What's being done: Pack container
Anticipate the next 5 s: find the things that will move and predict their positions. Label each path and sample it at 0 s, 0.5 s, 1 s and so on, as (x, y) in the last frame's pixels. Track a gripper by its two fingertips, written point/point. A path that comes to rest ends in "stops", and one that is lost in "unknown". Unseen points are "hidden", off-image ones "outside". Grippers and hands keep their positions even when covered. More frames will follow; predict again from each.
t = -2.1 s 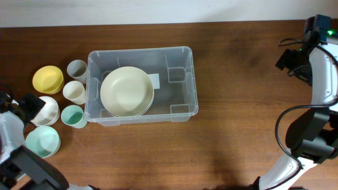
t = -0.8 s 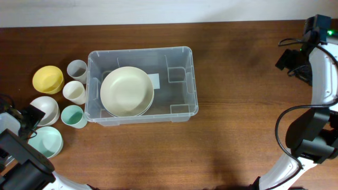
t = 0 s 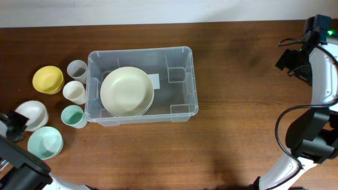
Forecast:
white bowl: (32, 116) (8, 66) (84, 65) (160, 64) (171, 70) (169, 74) stops
yellow bowl: (48, 80) (48, 80) (48, 80) (48, 80) (48, 80) (48, 80) (48, 80) (48, 80) (51, 81) (49, 79) (66, 56)
robot's left gripper: (23, 129)/(23, 129) outside (147, 37)/(147, 37) (162, 59)/(162, 59) (157, 65)/(157, 65) (155, 64)/(160, 65) (102, 34)/(130, 32) (14, 83)/(35, 62) (46, 108)/(61, 89) (48, 96)/(49, 94) (25, 65)/(25, 65)

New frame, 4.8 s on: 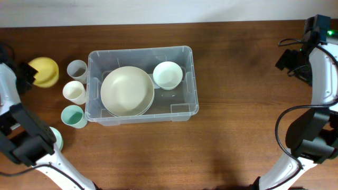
yellow bowl: (43, 72) (101, 31) (132, 49) (163, 68) (168, 74) stops
mint green bowl: (45, 142) hidden hidden (45, 142) (45, 142) (45, 142) (45, 142) (46, 142) (46, 142) (37, 123) (35, 57)
robot's left gripper: (33, 82)/(33, 82) (78, 34)/(78, 34) (159, 57)/(159, 57) (158, 65)/(158, 65) (142, 56)/(155, 57) (50, 51)/(69, 43) (28, 137)/(42, 117) (38, 172)/(42, 151) (43, 166)/(47, 150) (40, 154)/(40, 154) (32, 38)/(32, 38)

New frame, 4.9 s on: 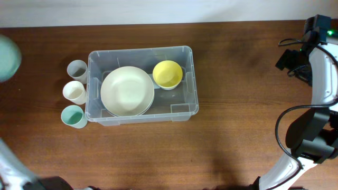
mint green bowl: (1, 58) (169, 55) (168, 63) (168, 72) stops
grey cup: (78, 71) (78, 71) (78, 71) (78, 71) (78, 71) (81, 69) (99, 56) (117, 43) (143, 53) (165, 84) (164, 92)
robot's left gripper: outside (154, 52)/(154, 52) (155, 66)/(155, 66) (139, 54)/(162, 56) (39, 57)/(67, 47) (54, 77)/(78, 67) (69, 74)/(69, 74) (20, 21)/(20, 21) (145, 57)/(145, 57) (159, 78)/(159, 78) (154, 80)/(155, 80)

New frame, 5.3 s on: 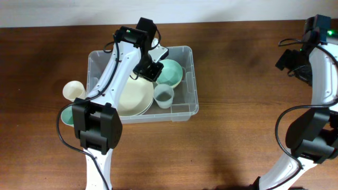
cream cup: (75, 92) hidden (75, 92) (76, 93) (64, 88) (109, 85) (154, 82) (163, 88) (164, 94) stops
robot's left gripper: (153, 78)/(157, 79) (86, 44)/(116, 44) (45, 92)/(70, 77) (61, 106)/(81, 92) (55, 92)/(55, 92) (116, 39)/(116, 39) (157, 73)/(157, 73) (153, 77)/(157, 79) (125, 60)/(152, 66) (39, 93)/(67, 72) (38, 143)/(53, 117)

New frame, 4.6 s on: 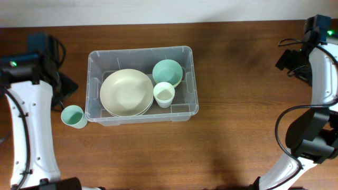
mint green cup: (74, 117) (74, 117) (73, 115) (51, 87) (113, 37) (158, 77) (158, 81) (165, 91) stops
robot's left gripper: (40, 118)/(65, 95) (39, 141)/(54, 116) (53, 134)/(72, 113) (59, 117)/(59, 117) (112, 36)/(112, 36) (151, 74)/(151, 74) (151, 76)/(151, 77) (137, 66)/(161, 75) (60, 60)/(92, 50) (69, 89)/(105, 82) (89, 77)/(121, 79)

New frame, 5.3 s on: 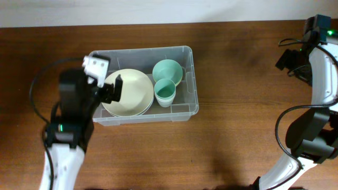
robot's left gripper: (89, 68)/(120, 75) (79, 104)/(111, 107) (77, 116)/(107, 115) (78, 122)/(108, 120) stops
robot's right gripper: (283, 69)/(308, 83) (283, 69)/(308, 83) (283, 69)/(308, 83) (283, 69)/(308, 83) (283, 69)/(308, 83) (283, 69)/(308, 83) (282, 52)/(308, 66) (262, 76)/(289, 89) (251, 104)/(280, 107) (243, 110)/(272, 108) (237, 117)/(264, 116)

